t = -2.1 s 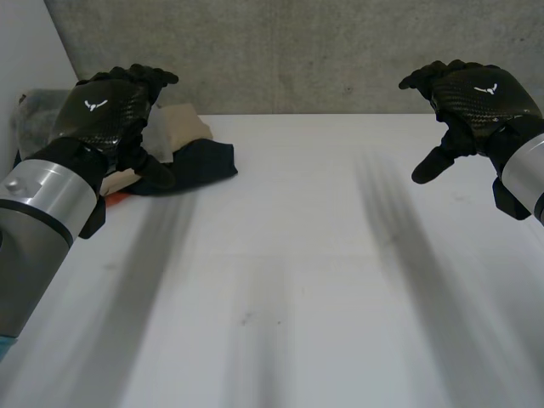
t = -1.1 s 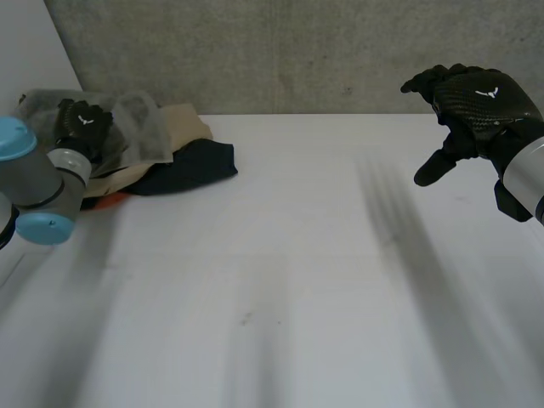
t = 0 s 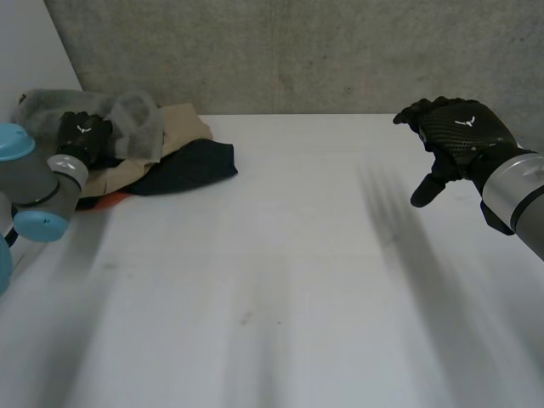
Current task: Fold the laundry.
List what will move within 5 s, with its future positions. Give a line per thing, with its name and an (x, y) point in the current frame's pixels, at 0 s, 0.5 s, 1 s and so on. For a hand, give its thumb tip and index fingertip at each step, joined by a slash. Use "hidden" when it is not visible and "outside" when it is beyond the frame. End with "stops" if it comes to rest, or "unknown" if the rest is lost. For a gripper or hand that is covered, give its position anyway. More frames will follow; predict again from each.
grey towel: (90, 128) (162, 152) (267, 238) (262, 239) (263, 238) (280, 225) (308, 162) (312, 248) (310, 242) stops
left robot hand: (107, 158)/(110, 130) (196, 150)/(216, 89) (298, 253)/(336, 164) (149, 216)/(178, 156) (143, 192)/(160, 167) (136, 161)/(147, 135) (147, 108)/(158, 83) (173, 225)/(185, 194) (174, 235)/(185, 177) (161, 291)/(183, 234) (171, 274)/(192, 231)
right robot hand: (415, 202)/(395, 121) (418, 188)/(399, 104) (411, 212)/(389, 129) (383, 314)/(349, 240) (382, 312)/(355, 266) (451, 210)/(429, 182) (469, 112)/(449, 84) (445, 233)/(419, 201) (457, 234)/(438, 167) (485, 279)/(457, 218) (484, 262)/(462, 220)

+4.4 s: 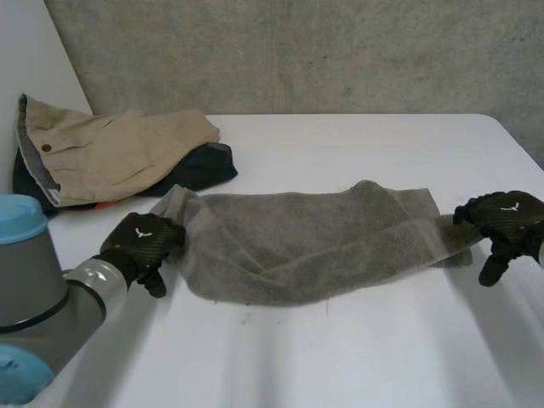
grey towel: (310, 242) (313, 241) (316, 239) (316, 239) (313, 239) (312, 238) (319, 233) (361, 202) (402, 171) (442, 161) (452, 161)
left robot hand: (160, 293)/(182, 235) (169, 276)/(190, 232) (179, 259)/(199, 229) (176, 262)/(197, 233) (165, 257)/(184, 228) (153, 240)/(171, 214) (128, 235)/(142, 211) (187, 228)/(204, 191) (247, 220)/(266, 170) (302, 225)/(324, 168) (338, 245)/(356, 207)
right robot hand: (485, 282)/(456, 218) (484, 265)/(461, 220) (483, 247)/(467, 222) (479, 248)/(463, 226) (478, 252)/(461, 229) (495, 244)/(478, 220) (541, 228)/(524, 208) outside outside outside outside

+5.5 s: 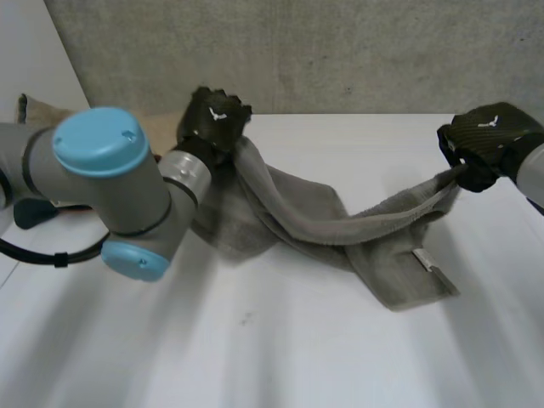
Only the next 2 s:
grey towel: (328, 223) (294, 224) (266, 225) stops
left robot hand: (232, 154)/(246, 123) (210, 221)/(230, 175) (182, 272)/(205, 214) (136, 257)/(154, 210) (122, 247)/(135, 223)
right robot hand: (468, 186)/(451, 163) (445, 228)/(425, 197) (431, 261)/(409, 225) (450, 260)/(430, 226) (455, 263)/(433, 229)

